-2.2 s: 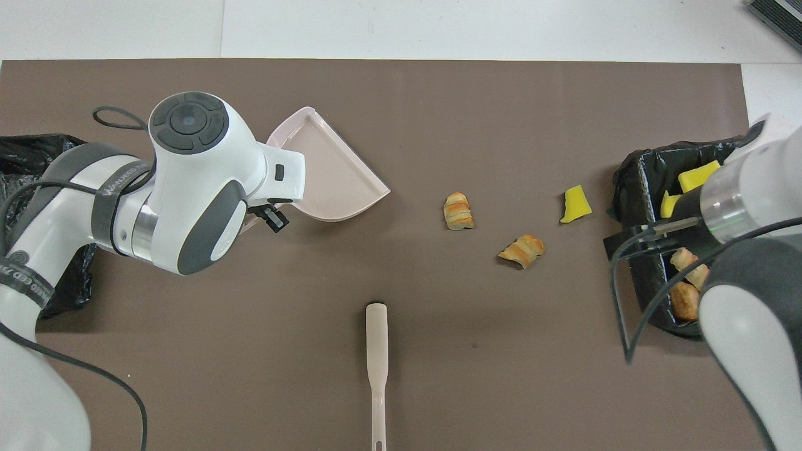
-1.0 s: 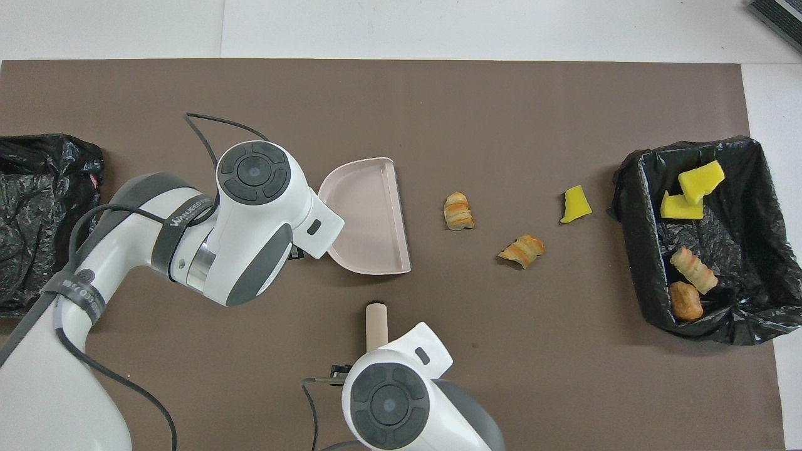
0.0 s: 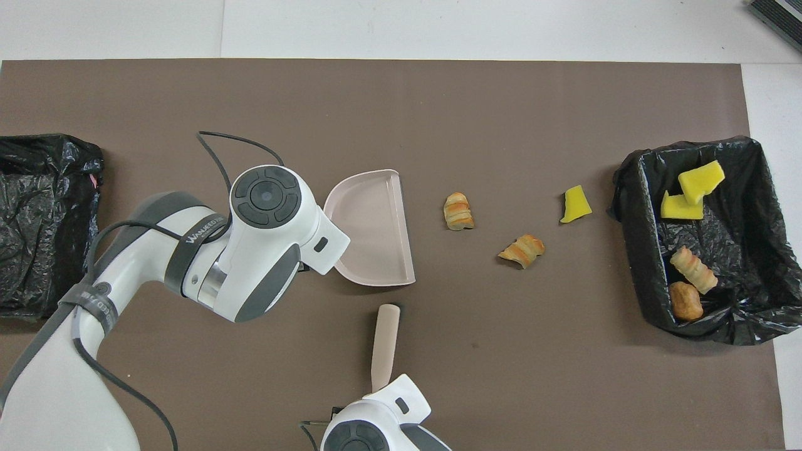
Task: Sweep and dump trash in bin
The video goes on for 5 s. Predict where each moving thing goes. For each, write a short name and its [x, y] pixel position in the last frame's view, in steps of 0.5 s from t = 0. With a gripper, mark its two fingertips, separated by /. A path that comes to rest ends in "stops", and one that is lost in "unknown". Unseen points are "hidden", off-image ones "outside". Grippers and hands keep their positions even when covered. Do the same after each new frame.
pale pink dustpan: [362, 231] [361, 234] [361, 235] [361, 236] [361, 236] [361, 236] [361, 236] [358, 238] [355, 249] stops
beige hand brush: [381, 377] [409, 361] [504, 317] [571, 280] [596, 257] [564, 254] [479, 274] [461, 276] [423, 291] [456, 321] [441, 324]
striped bread roll: [459, 210] [459, 210] [459, 210] [459, 210] [459, 210] [458, 210] [440, 207] [428, 204] [419, 200] stops
croissant piece: [521, 251] [521, 251] [521, 251] [521, 251] [521, 251] [517, 252] [448, 271] [435, 279] [409, 291] [409, 297] [406, 297]
yellow sponge piece: [575, 204] [575, 204] [575, 204] [575, 204] [577, 204] [544, 209] [462, 226] [443, 228] [401, 242] [381, 237] [381, 237]
robot's left gripper: [301, 245]/[299, 230] [300, 247]/[298, 231] [300, 248]/[298, 232] [300, 248]/[298, 232] [299, 248]/[297, 232] [299, 248]/[297, 232] [299, 249]/[297, 233] [293, 263]/[292, 247] stops
robot's right gripper: [388, 413]/[374, 411] [447, 384]/[433, 380] [535, 338]/[520, 334] [599, 298]/[584, 297] [603, 275]/[589, 277] [543, 293]/[530, 296] [485, 303]/[472, 304] [427, 321]/[414, 323] [440, 323]/[427, 324] [467, 354]/[453, 354] [416, 355]/[403, 355]

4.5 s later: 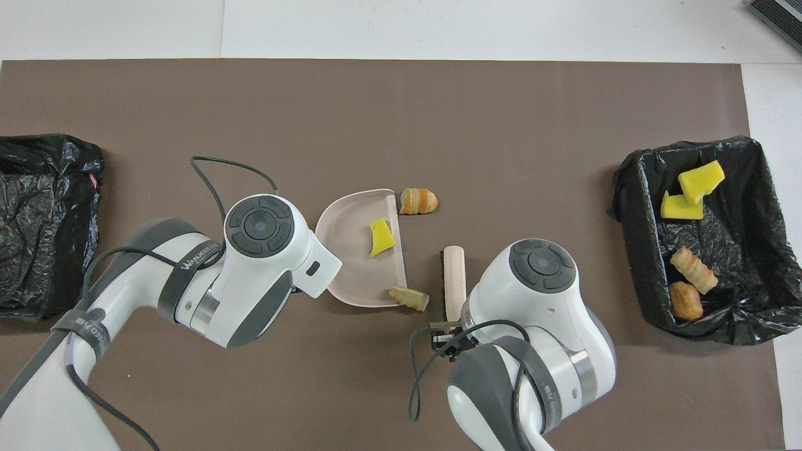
pale pink dustpan: [353, 251] [353, 251] [353, 251] [353, 243] [353, 243] [340, 240] [305, 235] [179, 219] [39, 205] hidden hidden
beige hand brush: [456, 321] [441, 324] [436, 277] [481, 235] [450, 241] [457, 251] [457, 266] [409, 302] [368, 340] [362, 358] [363, 363]
striped bread roll: [419, 200] [419, 200] [419, 200] [419, 200] [408, 203] [365, 208] [308, 209] [191, 191] [43, 178] hidden hidden
croissant piece: [409, 297] [406, 297] [359, 290] [361, 282] [361, 282] [347, 280] [313, 276] [188, 265] [46, 256] hidden hidden
yellow sponge piece: [381, 237] [381, 237] [381, 237] [376, 227] [375, 227] [348, 238] [302, 244] [172, 229] [29, 219] hidden hidden
robot's left gripper: [293, 263]/[292, 248] [293, 263]/[292, 247] [293, 263]/[291, 247] [294, 265]/[290, 251] [294, 267]/[289, 252] [293, 266]/[289, 251] [249, 258]/[244, 242] [99, 240]/[95, 223] outside outside outside
robot's right gripper: [467, 354]/[453, 354] [416, 355]/[403, 355] [446, 309]/[432, 309] [500, 260]/[488, 263] [430, 277]/[419, 281] [438, 280]/[426, 284] [473, 302]/[459, 304] [424, 335]/[409, 336] [376, 378]/[362, 379] [371, 396]/[357, 396] [390, 386]/[341, 389]

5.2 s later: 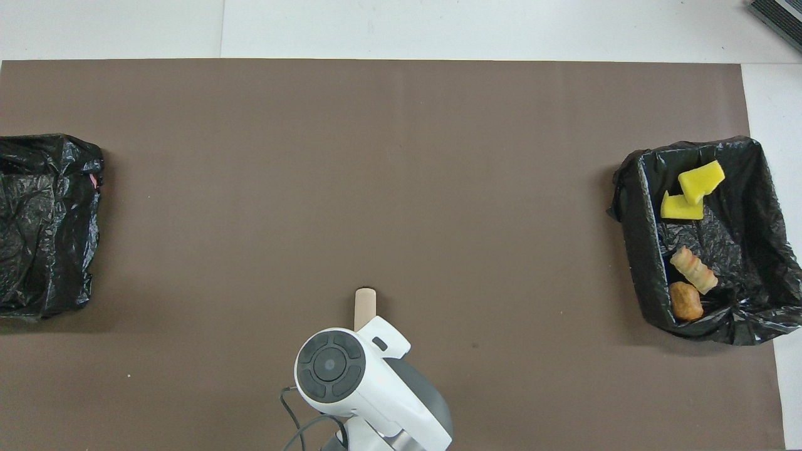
pale pink dustpan: hidden hidden hidden [98, 203] [167, 197] [301, 184] [344, 177] [360, 172] [365, 171] stops
robot's left gripper: outside outside outside outside [126, 249]/[110, 235] [295, 242]/[278, 238] [357, 220]/[341, 220] [367, 221]/[352, 221] [370, 218]/[353, 218] [361, 209]/[318, 212] [250, 210]/[190, 214]
robot's right gripper: [408, 360]/[355, 364] [499, 275]/[443, 288] [640, 214]/[584, 232] [694, 193]/[636, 207] [736, 191]/[672, 191] [739, 203]/[675, 200] [738, 207]/[675, 204] stops

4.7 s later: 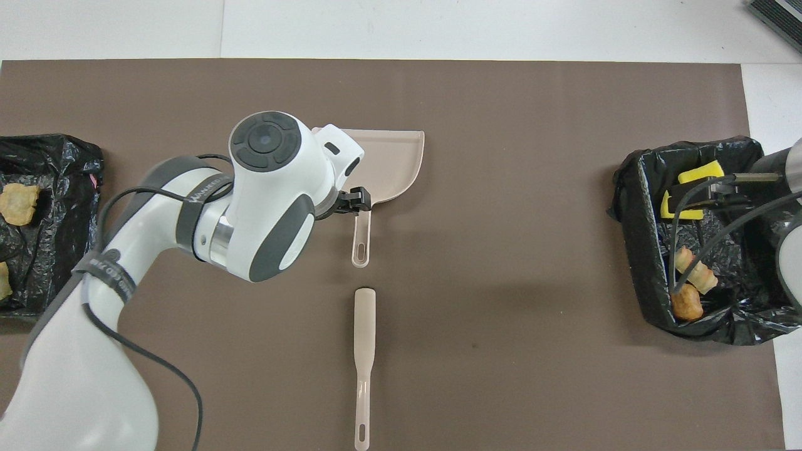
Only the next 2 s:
robot's left gripper: [328, 204]/[277, 209] [180, 212]/[112, 216] [88, 208]/[4, 209] [76, 216]/outside [75, 228]/outside

